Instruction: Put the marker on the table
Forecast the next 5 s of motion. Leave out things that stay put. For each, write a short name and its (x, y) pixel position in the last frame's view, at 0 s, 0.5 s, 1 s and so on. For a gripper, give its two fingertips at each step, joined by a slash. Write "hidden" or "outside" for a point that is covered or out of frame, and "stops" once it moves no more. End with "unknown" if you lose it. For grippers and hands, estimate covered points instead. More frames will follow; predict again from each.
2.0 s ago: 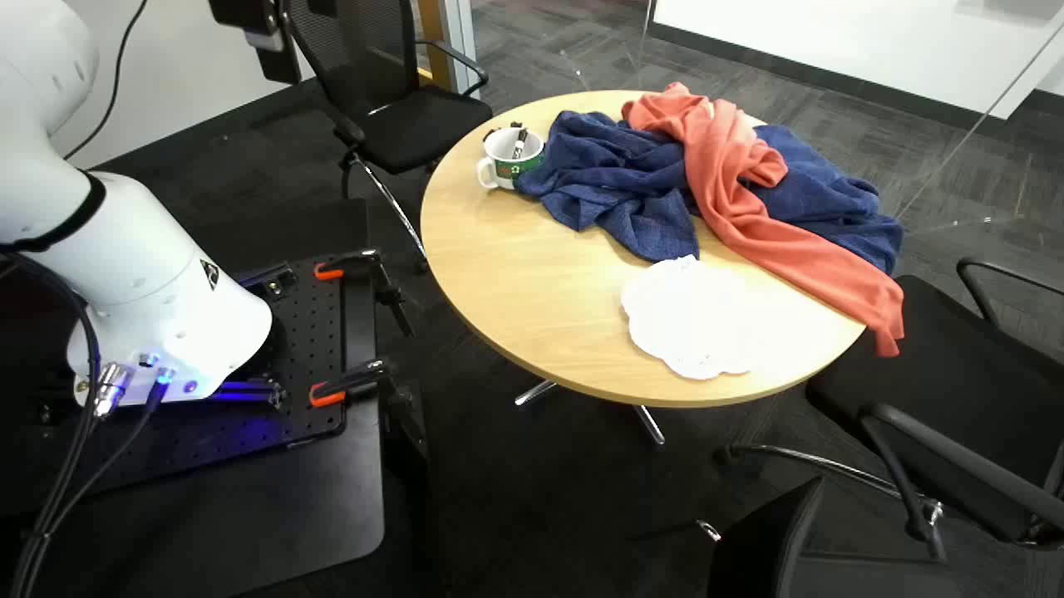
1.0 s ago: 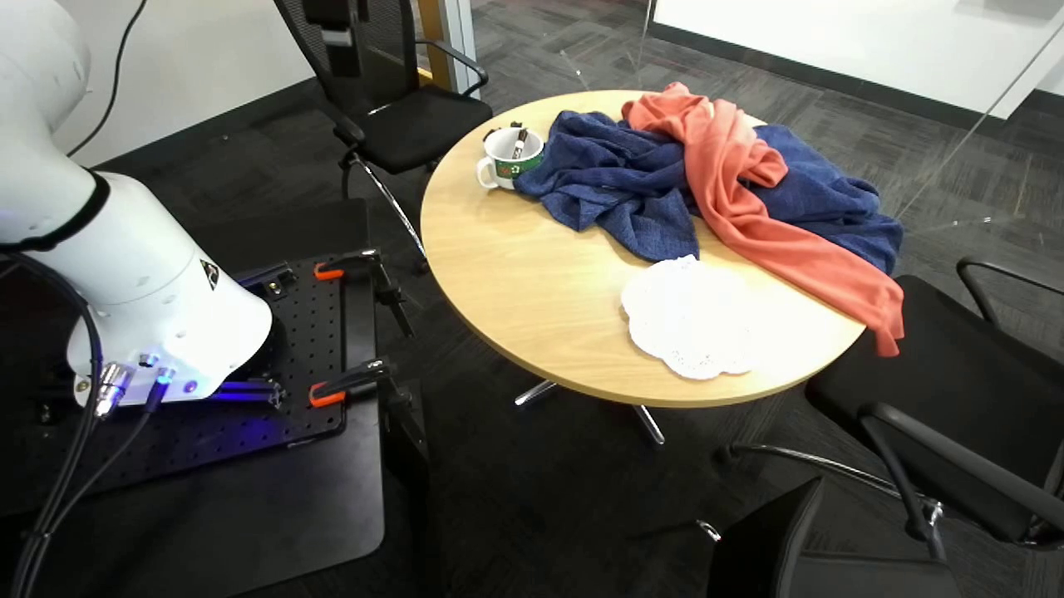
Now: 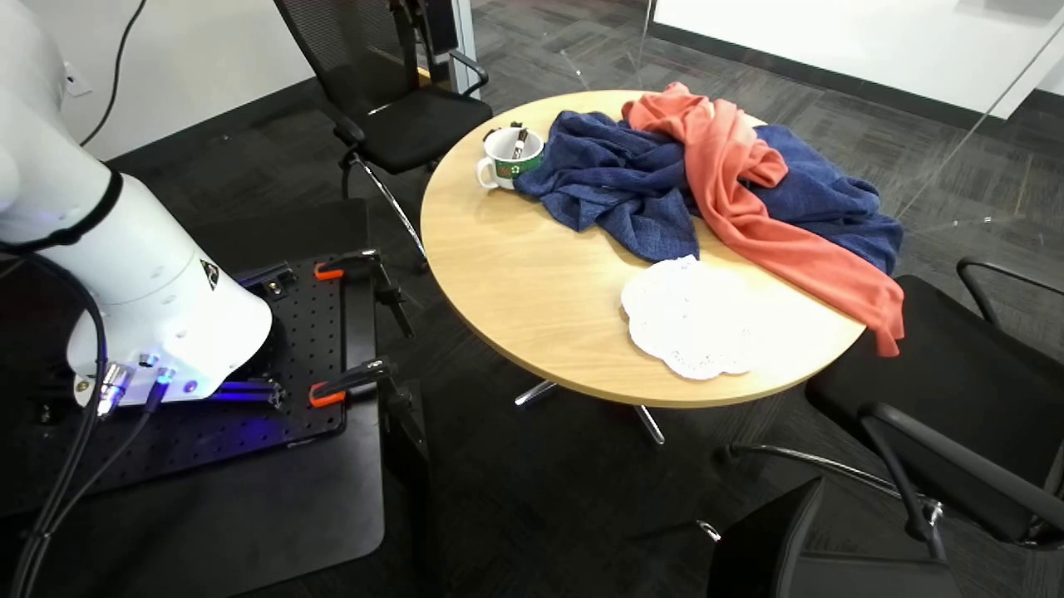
gripper: (444, 79)/(411, 45) (453, 71)/(418, 39) (471, 22)/outside (463, 17)/outside (469, 23)/(423, 5) (487, 45)/(442, 35) (506, 61)/(464, 52) (509, 64)/(467, 55) (510, 95)/(470, 88) (513, 113)/(477, 110) (512, 117)/(494, 116)

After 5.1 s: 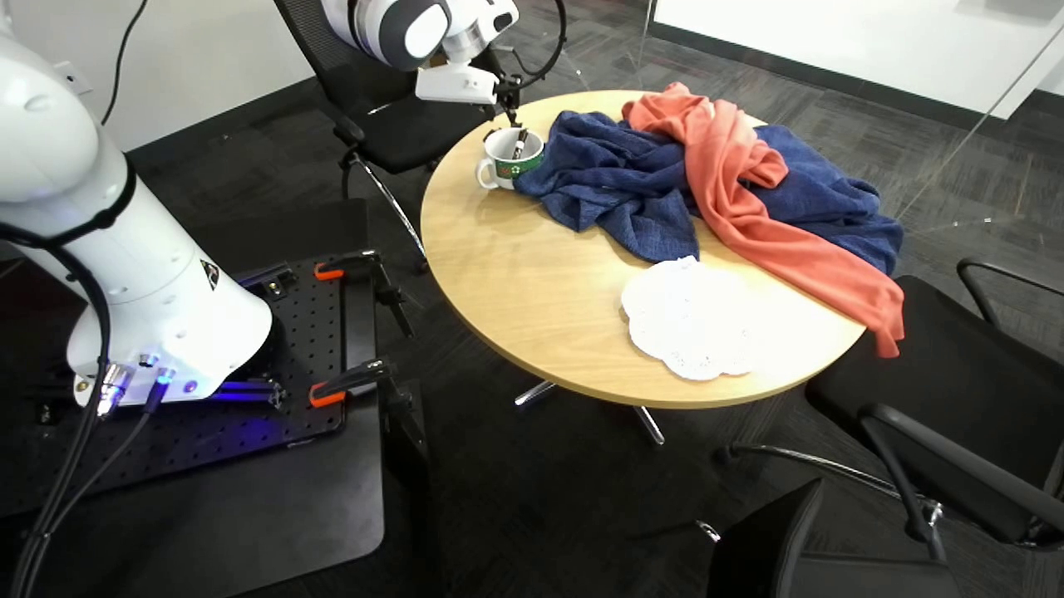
black and white marker: (517, 149) (517, 149) (517, 149) (517, 149) (517, 149) (517, 150) (517, 151) (531, 127) (543, 110) (542, 141) (541, 171)
gripper: (513, 117)/(494, 117) (514, 130)/(495, 129) (515, 140)/(495, 139) (518, 145)/(499, 144) (522, 148)/(505, 146) (524, 153)/(510, 152) (523, 152)/(516, 152) (528, 122)/(520, 121) (558, 89)/(549, 89) (580, 118)/(572, 119) (557, 159)/(550, 158)

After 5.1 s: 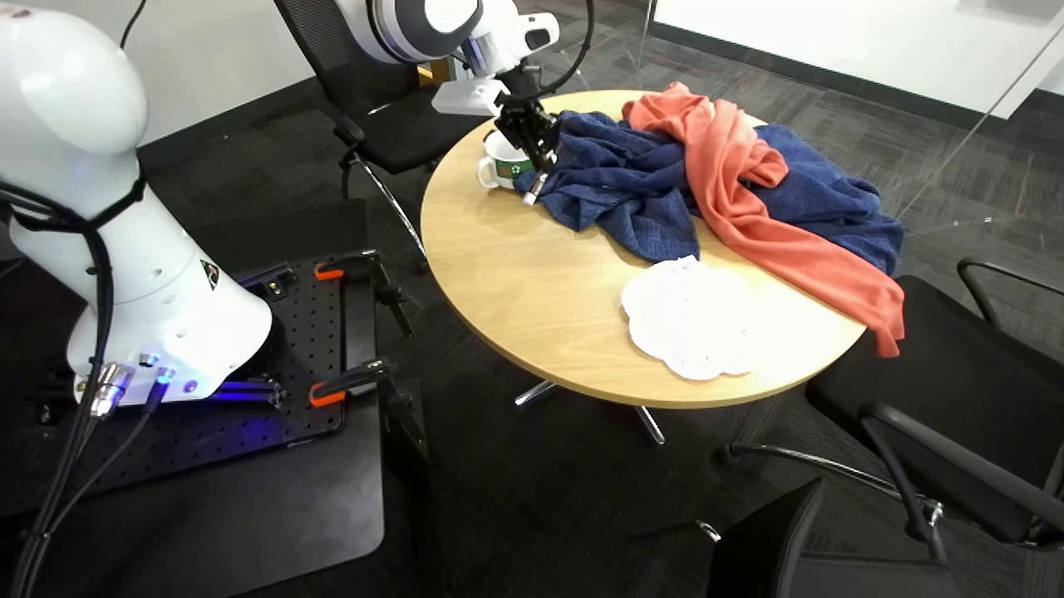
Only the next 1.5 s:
black and white marker: (540, 179) (527, 196) (514, 213) (507, 229)
gripper: (550, 169)/(542, 168) (528, 196)/(522, 193) (524, 207)/(518, 203) (517, 224)/(512, 219)

